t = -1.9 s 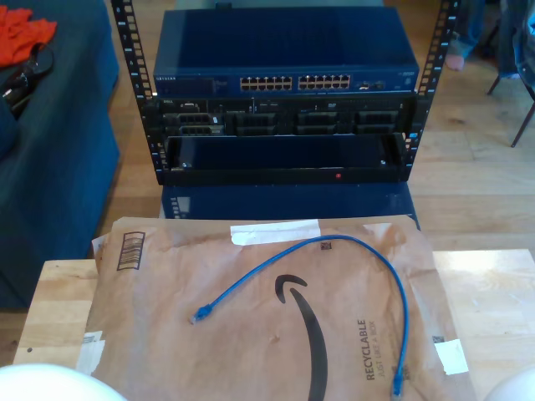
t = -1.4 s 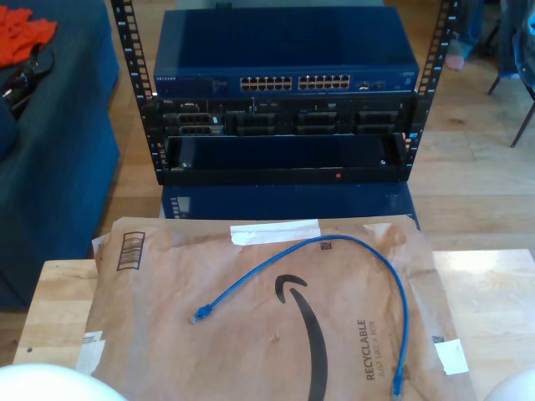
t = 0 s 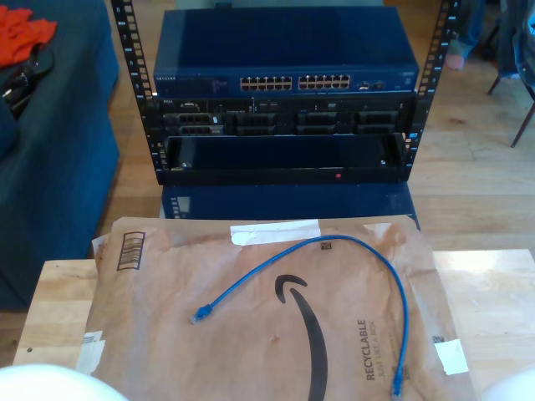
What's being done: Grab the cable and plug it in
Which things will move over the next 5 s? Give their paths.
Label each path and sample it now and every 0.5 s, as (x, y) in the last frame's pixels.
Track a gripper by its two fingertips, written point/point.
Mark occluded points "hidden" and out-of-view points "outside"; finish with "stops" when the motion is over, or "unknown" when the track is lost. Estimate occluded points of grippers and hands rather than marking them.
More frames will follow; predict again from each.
blue ethernet cable: (329, 289) (329, 289) (329, 289) (329, 289) (329, 289) (329, 289) (329, 289) (329, 289) (331, 286) (385, 283) (414, 276)
robot's left gripper: outside outside outside outside outside/(14, 366) outside/(27, 362) outside/(31, 362) outside/(31, 362) outside/(31, 362) (129, 326)/(138, 278) (224, 256)/(232, 207)
robot's right gripper: outside outside outside (406, 247)/(437, 299) (250, 270)/(281, 317) (207, 290)/(235, 330) (204, 294)/(229, 326) (207, 296)/(223, 317) (212, 303)/(216, 309) (291, 254)/(294, 262) (306, 211)/(307, 218)

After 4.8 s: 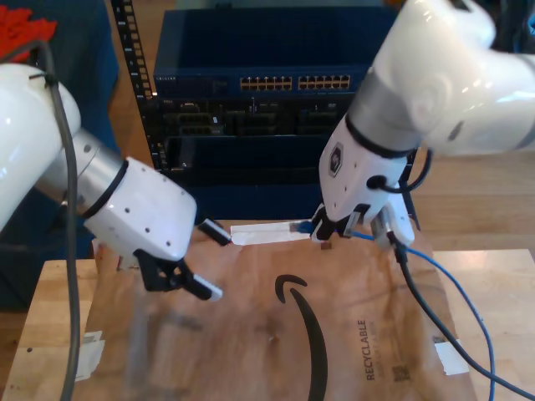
blue ethernet cable: (425, 282) (398, 267) (377, 248) (370, 232) (371, 230) (372, 230) (371, 232) (370, 232) (368, 233) stops
robot's left gripper: (213, 293)/(222, 243) (247, 219)/(251, 170) (258, 210)/(266, 160) (269, 182)/(279, 128) (281, 155)/(294, 104) (276, 139)/(284, 103) (265, 125)/(270, 101) (270, 116)/(274, 94) (271, 118)/(275, 100) (272, 120)/(276, 103) (273, 122)/(276, 107)
robot's right gripper: (319, 228)/(320, 235) (288, 190)/(287, 197) (304, 160)/(303, 167) (313, 115)/(311, 122) (314, 117)/(313, 124) (315, 120)/(313, 127) (314, 123)/(312, 130) (310, 124)/(308, 131) (309, 123)/(307, 130) (308, 123)/(306, 130) (304, 122)/(302, 129)

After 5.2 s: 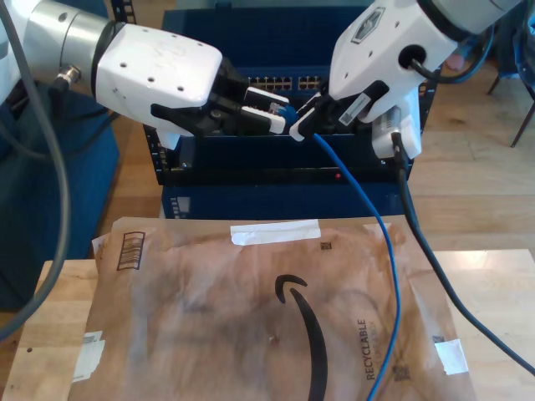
blue ethernet cable: (363, 231) (363, 232) (353, 236) (355, 227) (356, 218) (354, 213) (358, 206) (361, 201) (369, 198) (377, 194) (409, 208)
robot's left gripper: (274, 121)/(277, 108) (276, 119)/(277, 114) (267, 132)/(270, 129) (251, 123)/(254, 121) (244, 87)/(249, 86) (233, 78)/(238, 78) (228, 69)/(234, 68) (227, 66)/(233, 66) (227, 69)/(233, 69) (192, 63)/(234, 64) (98, 118)/(121, 108)
robot's right gripper: (302, 122)/(301, 129) (302, 123)/(301, 130) (323, 50)/(325, 119) (343, 12)/(356, 104) (281, 10)/(297, 113) (270, 9)/(280, 107) (267, 24)/(274, 93) (257, 47)/(262, 86) (254, 56)/(257, 75) (248, 51)/(249, 63) (344, 56)/(344, 66)

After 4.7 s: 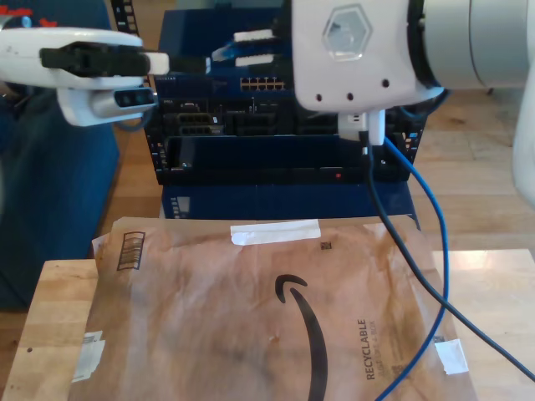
blue ethernet cable: (380, 192) (427, 218) (474, 244) (491, 259) (488, 267) (487, 273) (492, 252) (500, 209) (498, 214) (496, 231) (489, 238)
robot's left gripper: (161, 63)/(201, 66) (50, 168)/(72, 150) outside outside outside outside outside stops
robot's right gripper: (247, 46)/(248, 58) (414, 96)/(413, 105) (439, 201)/(439, 207) (430, 236)/(430, 243) (431, 245)/(431, 251) (431, 250)/(431, 257) (435, 240)/(435, 247) (459, 181)/(458, 188) (450, 176)/(450, 183) (426, 157)/(426, 165) (423, 116)/(423, 123)

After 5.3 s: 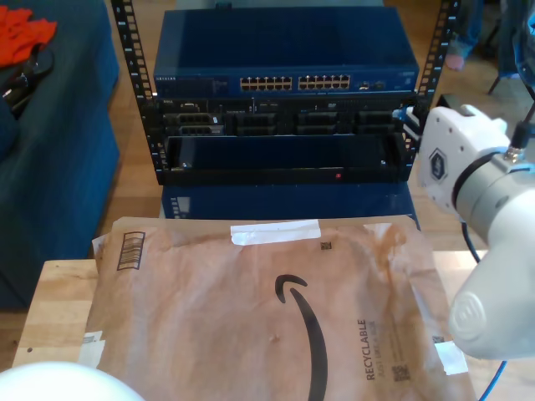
blue ethernet cable: (480, 239) (465, 232) (435, 226) (426, 224) (416, 225) (411, 224) (414, 222) stops
robot's right gripper: (417, 117)/(416, 124) (405, 107)/(404, 113) (375, 99)/(373, 104) (369, 97)/(367, 102) (349, 97)/(348, 101) (346, 96)/(344, 100) (349, 93)/(348, 97) stops

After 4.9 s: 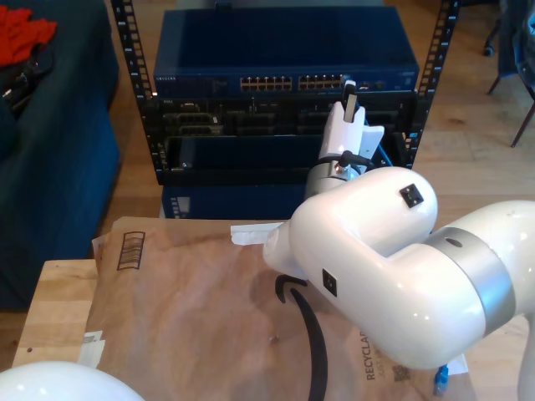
red cloth: (23, 35) (23, 35) (23, 35) (21, 34) hidden hidden hidden (140, 21) (158, 11) hidden hidden
robot's right gripper: (348, 89)/(347, 93) (351, 91)/(349, 95) (349, 88)/(348, 92) (346, 88)/(345, 92) (344, 89)/(343, 93) (341, 83)/(339, 87) (346, 88)/(342, 103) (349, 102)/(344, 128) (455, 105)/(464, 157) outside outside

